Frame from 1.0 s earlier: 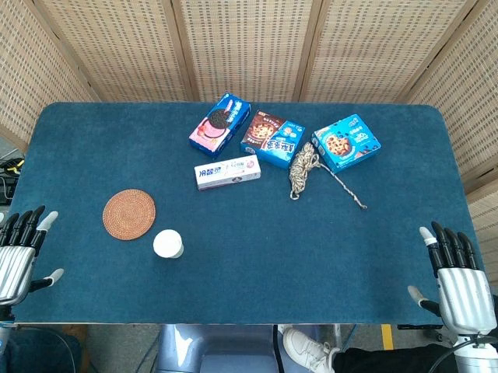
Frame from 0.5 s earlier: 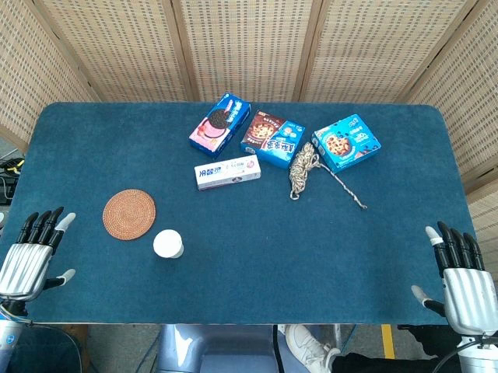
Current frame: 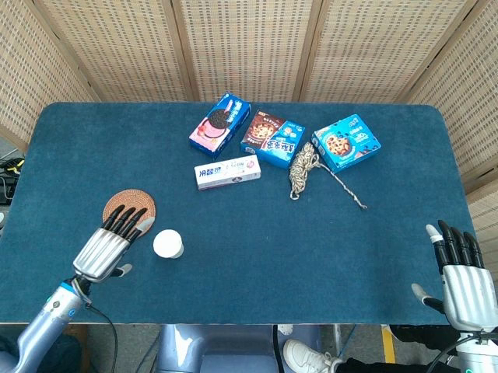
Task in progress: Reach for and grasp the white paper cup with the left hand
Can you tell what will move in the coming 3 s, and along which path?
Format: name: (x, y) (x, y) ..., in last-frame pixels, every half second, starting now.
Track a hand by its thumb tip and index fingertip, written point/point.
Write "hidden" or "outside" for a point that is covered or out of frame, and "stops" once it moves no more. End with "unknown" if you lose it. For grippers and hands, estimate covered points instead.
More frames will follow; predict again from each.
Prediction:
white paper cup: (168, 244) (168, 244) (168, 243) (156, 235) (120, 214) (111, 212) (115, 206)
left hand: (131, 266)/(153, 218) (157, 259)/(182, 218) (162, 258)/(181, 226) (152, 248)/(165, 219) (117, 228)/(124, 196) (109, 225)/(115, 193) (112, 220)/(118, 183)

